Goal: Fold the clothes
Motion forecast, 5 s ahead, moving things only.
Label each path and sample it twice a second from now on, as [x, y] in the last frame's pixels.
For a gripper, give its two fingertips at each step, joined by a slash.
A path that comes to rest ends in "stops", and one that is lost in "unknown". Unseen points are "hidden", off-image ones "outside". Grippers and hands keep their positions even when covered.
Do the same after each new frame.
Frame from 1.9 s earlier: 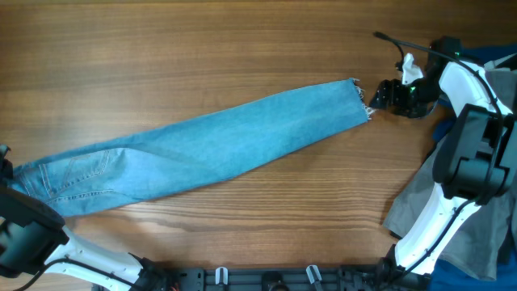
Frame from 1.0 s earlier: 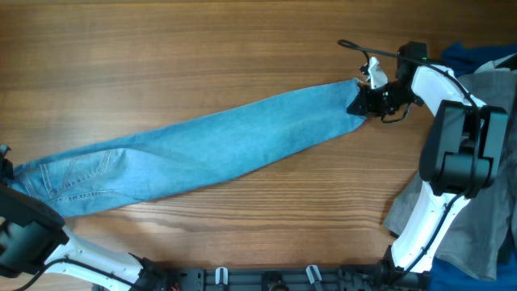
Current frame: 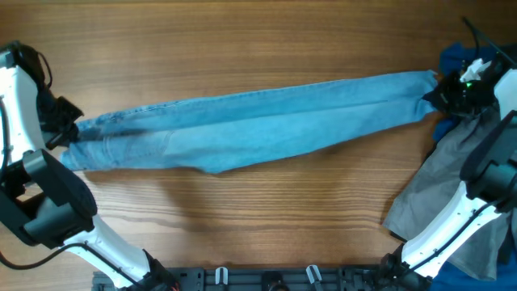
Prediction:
robot's left gripper: [71, 146]/[73, 144] [41, 168]/[67, 143] [69, 161]/[91, 137] [90, 150]/[94, 145] [91, 144]/[91, 143] [67, 110]/[70, 107] [59, 119]/[74, 102] [76, 148]/[95, 127] [89, 153]/[107, 132] [111, 170]/[129, 148] [112, 158]/[127, 138]
robot's right gripper: [426, 98]/[427, 98] [430, 103]/[430, 104] [428, 106]/[428, 106] [428, 107]/[428, 107] [428, 108]/[429, 108] [425, 108]/[426, 108] [421, 104]/[433, 115] [434, 85]/[452, 100] [423, 102]/[445, 112] [418, 99]/[440, 107] [418, 98]/[438, 106]

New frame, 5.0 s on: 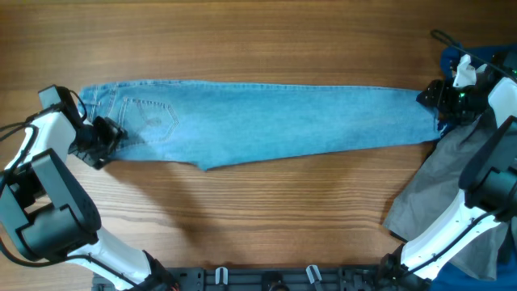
light blue denim jeans: [250, 122] [249, 119] [249, 119] [249, 119] [246, 119] [234, 118] [222, 118] [214, 118] [210, 118] [207, 118] [205, 118]
robot's left gripper: [112, 158]/[127, 138] [104, 149]/[122, 125] [101, 153]/[121, 127] [102, 154]/[122, 128] [102, 156]/[123, 129] stops
robot's right gripper: [418, 98]/[438, 106] [409, 107]/[429, 115] [412, 113]/[433, 121] [416, 119]/[432, 125] [423, 121]/[424, 122] [397, 108]/[398, 108] [311, 113]/[312, 113] [283, 116]/[284, 116] [270, 111]/[271, 111] [250, 119]/[253, 119] [222, 119]/[241, 118]

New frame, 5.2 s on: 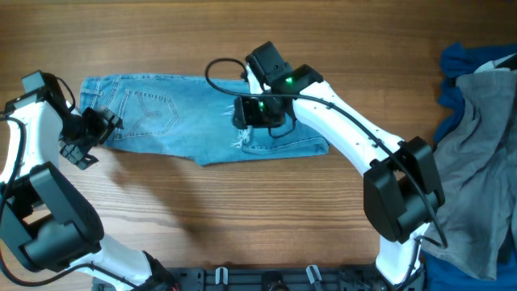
robot's left gripper: [99, 158]/[123, 129] [100, 158]/[123, 129] [100, 159]/[123, 129] [100, 159]/[123, 129] [100, 159]/[123, 129] [100, 159]/[123, 129] [100, 159]/[123, 129] [99, 159]/[123, 129] [88, 134]/[112, 107] [62, 99]/[98, 85] [51, 126]/[82, 111]
robot's right gripper: [234, 124]/[254, 123] [255, 117]/[276, 113] [233, 138]/[253, 133] [234, 134]/[246, 132] [242, 136]/[243, 136] [233, 115]/[233, 115] [204, 125]/[228, 120] [285, 92]/[299, 92] [291, 133]/[311, 132] stops

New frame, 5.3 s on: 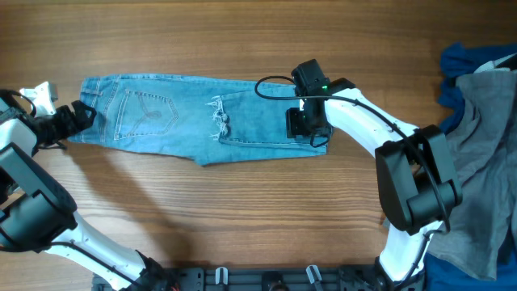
light blue denim jeans: [202, 118] [202, 118] [182, 117] [155, 106] [191, 106] [224, 110] [232, 109] stops
robot's left gripper: [69, 124]/[96, 112] [86, 123]/[95, 119] [81, 116]/[81, 116] [33, 54]/[34, 54] [169, 52]/[169, 52] [232, 79]/[232, 79] [234, 78]/[234, 78] [241, 74]/[241, 74] [274, 75]/[277, 75] [271, 76]/[281, 76] [200, 64]/[212, 60]
robot's right gripper: [290, 133]/[312, 132] [290, 133]/[313, 132] [291, 136]/[313, 135] [296, 117]/[321, 117] [306, 113]/[330, 115] [306, 114]/[330, 115] [305, 101]/[317, 102] [290, 112]/[300, 112] [288, 113]/[297, 113] [302, 111]/[319, 113] [285, 112]/[298, 111]

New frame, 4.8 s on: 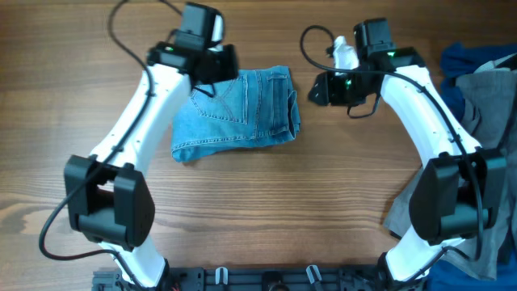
light blue denim jeans: [233, 111] [233, 111] [232, 112] [231, 116] [233, 120] [237, 122] [241, 122] [192, 112] [73, 106] [44, 120] [44, 120]
robot's left gripper: [229, 68]/[239, 66] [185, 76]/[201, 71] [182, 93]/[201, 88] [180, 149]/[203, 143] [165, 81]/[201, 73] [187, 104]/[215, 100] [220, 118]/[221, 118] [156, 103]/[156, 102] [28, 139]/[28, 138] outside/[24, 129] [13, 101]/[43, 73]
robot's right gripper: [308, 98]/[324, 98] [256, 129]/[269, 125] [258, 139]/[273, 135] [288, 81]/[308, 77] [307, 115]/[330, 113] [319, 123]/[343, 123] stops

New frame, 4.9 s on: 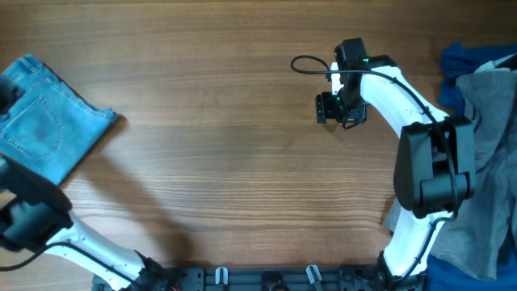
light blue denim jeans: [44, 120] [44, 121] [44, 123] [15, 132] [9, 135] [16, 135] stops
robot's left gripper: outside/[20, 90] [115, 58]/[149, 43] [117, 118]/[147, 99] [75, 173]/[107, 151] [85, 159]/[119, 140] [175, 139]/[212, 135] [163, 130]/[204, 123] [143, 126]/[187, 119] [126, 144]/[172, 135] stops
robot's right gripper: [318, 120]/[343, 120] [320, 126]/[345, 126] [320, 128]/[345, 127] [320, 128]/[345, 127] [305, 124]/[338, 125] [322, 119]/[353, 130] [351, 117]/[384, 129] [369, 112]/[409, 116] [375, 127]/[416, 130] [365, 132]/[403, 137] [375, 128]/[418, 130]

